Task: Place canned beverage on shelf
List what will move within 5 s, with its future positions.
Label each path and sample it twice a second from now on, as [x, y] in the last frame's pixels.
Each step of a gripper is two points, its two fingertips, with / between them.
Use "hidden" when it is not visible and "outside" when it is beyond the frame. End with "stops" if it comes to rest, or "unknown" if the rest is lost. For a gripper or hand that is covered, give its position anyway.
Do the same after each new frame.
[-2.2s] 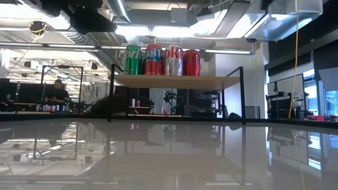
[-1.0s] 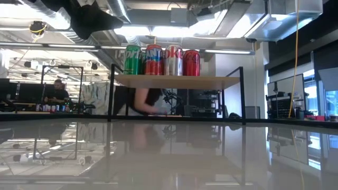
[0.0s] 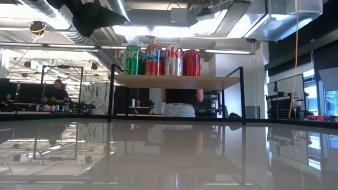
red Coca-Cola Zero can: hidden hidden hidden hidden [326, 73] [239, 83] [223, 88] [228, 94] stops
robot's left gripper: [125, 20]/outside [125, 20]/outside [125, 20]/outside [125, 20]/outside [125, 20]/outside [125, 19]/outside [121, 21]/outside [116, 18]/outside [117, 19]/outside stops
robot's right gripper: outside outside outside outside outside/[323, 46] [253, 61]/[233, 62] [234, 69]/[216, 69] [235, 71]/[215, 70] [257, 29]/[239, 39] [253, 21]/[251, 34] [225, 43]/[232, 56]

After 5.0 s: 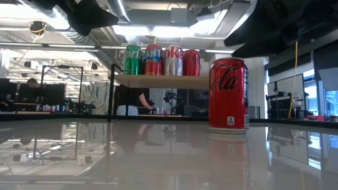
red Coca-Cola Zero can: [229, 96] [229, 96] [226, 95] [222, 89] [212, 64] [203, 39] [201, 51] [196, 59] stops
robot's left gripper: [117, 21]/outside [117, 21]/outside [117, 21]/outside [117, 21]/outside [117, 20]/outside [121, 21]/outside [134, 33]/[120, 8] [140, 40]/[133, 20] stops
robot's right gripper: [225, 43]/[232, 56] [218, 60]/[228, 68] [209, 75]/[221, 79] [211, 57]/[215, 62] [203, 8]/[204, 18] [198, 20]/[199, 26] [197, 35]/[197, 39] [193, 45]/[193, 49] [191, 51]/[194, 53] [191, 45]/[194, 48] [196, 32]/[200, 36]

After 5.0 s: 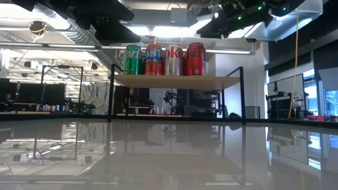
robot's left gripper: [141, 39]/[133, 19] [141, 39]/[133, 19] [142, 39]/[135, 19] [142, 39]/[135, 19] [148, 25]/[145, 1] [149, 38]/[149, 27] [150, 44]/[150, 43] [134, 36]/[134, 36] [102, 37]/[102, 37] [90, 46]/[90, 46] [88, 48]/[88, 48]
robot's right gripper: [196, 32]/[200, 36] [206, 52]/[209, 57] [202, 57]/[208, 59] [201, 54]/[207, 55] [213, 40]/[216, 46] [214, 36]/[213, 43] [230, 46]/[229, 49] [240, 47]/[239, 47] [240, 50]/[240, 50] [249, 61]/[249, 61] [266, 52]/[266, 52]

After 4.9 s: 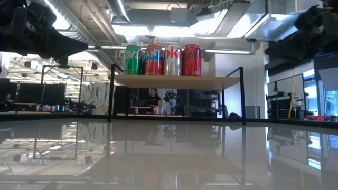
robot's left gripper: [88, 47]/[88, 47] [86, 47]/[86, 47] [79, 45]/[79, 45] [88, 51]/[88, 51] stops

